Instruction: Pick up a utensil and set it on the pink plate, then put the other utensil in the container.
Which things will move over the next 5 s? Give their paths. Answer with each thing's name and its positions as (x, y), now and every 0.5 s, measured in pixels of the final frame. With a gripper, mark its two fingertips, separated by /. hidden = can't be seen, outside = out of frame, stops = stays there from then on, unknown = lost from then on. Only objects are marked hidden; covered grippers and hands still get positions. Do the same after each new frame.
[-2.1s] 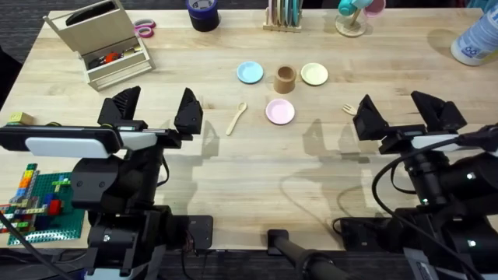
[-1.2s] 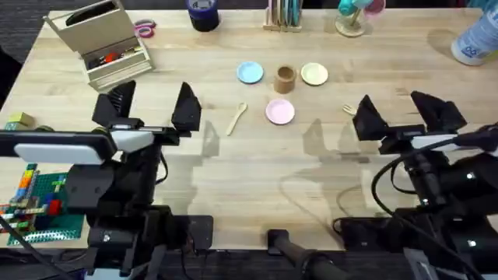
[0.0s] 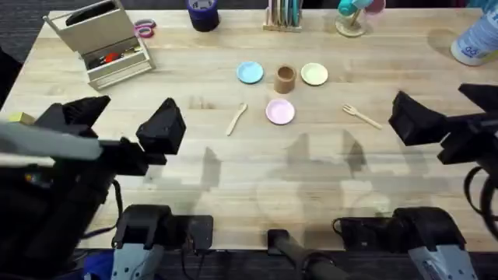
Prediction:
robot's left gripper: (108, 97)/(164, 98) (127, 95)/(178, 100) (146, 88)/(192, 97) (146, 78)/(193, 85) (176, 91)/(216, 101) (206, 103)/(238, 116) (220, 109)/(249, 123) (222, 108)/(250, 121) (228, 109)/(255, 124) (227, 109)/(254, 122) (235, 114)/(245, 118)
robot's right gripper: (404, 92)/(462, 86) (390, 110)/(441, 103) (380, 114)/(427, 108) (377, 114)/(422, 108) stops

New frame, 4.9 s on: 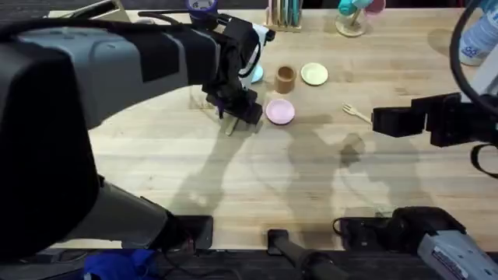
wooden spoon: (237, 119) (239, 120) (237, 112) (261, 109) (276, 108) (279, 108) stops
robot's left gripper: (232, 112)/(248, 119) (241, 117)/(241, 117) (242, 110)/(242, 110) (270, 106)/(270, 106) (278, 110)/(278, 110) (279, 105)/(285, 108) (278, 104)/(285, 109) (268, 92)/(291, 106) (237, 73)/(272, 90) (220, 88)/(256, 105) (221, 93)/(256, 112)

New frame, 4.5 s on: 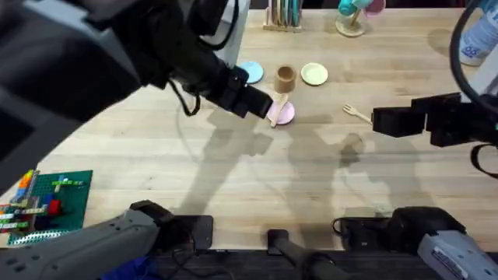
robot's left gripper: (220, 88)/(256, 105) (221, 93)/(256, 112) (222, 92)/(257, 112) (228, 83)/(263, 102) (243, 90)/(271, 117) (251, 87)/(277, 116) stops
robot's right gripper: (377, 114)/(422, 108) (377, 114)/(422, 108) (377, 114)/(422, 108) (377, 114)/(422, 108) (377, 114)/(422, 108) (376, 123)/(421, 112) (369, 139)/(397, 115) (368, 127)/(391, 103) (356, 122)/(376, 100) (346, 119)/(364, 97) (350, 114)/(359, 103)

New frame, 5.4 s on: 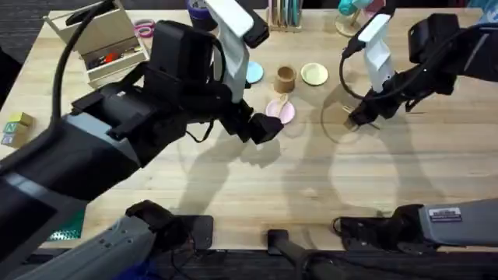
wooden fork: (362, 117) (362, 117) (360, 116) (359, 115) (362, 100) (359, 75) (356, 58) (350, 70) (331, 62) (312, 55) (293, 47)
robot's right gripper: (350, 115)/(358, 105) (349, 117)/(359, 105) (352, 110)/(354, 108) (353, 109)/(353, 109) (357, 102)/(357, 102) (355, 67)/(355, 67) (355, 48)/(355, 48) (349, 60)/(349, 60) (345, 45)/(345, 45) (311, 34)/(311, 33) (293, 39)/(293, 38)

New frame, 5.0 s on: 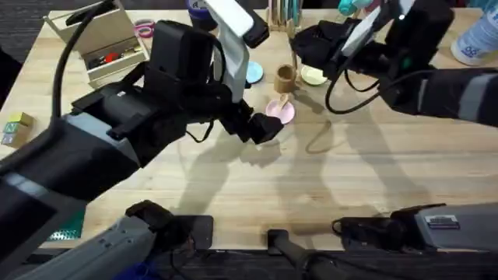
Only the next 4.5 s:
wooden fork: (293, 47) (290, 53) (287, 59) (284, 63) (282, 66) stops
robot's right gripper: (293, 39)/(293, 38) (286, 46)/(286, 46) (287, 45)/(287, 45) (283, 55)/(284, 54) (282, 63)/(285, 59) (275, 72)/(292, 47) (278, 71)/(297, 45) (297, 80)/(318, 58) (315, 97)/(341, 73) (332, 107)/(364, 77)

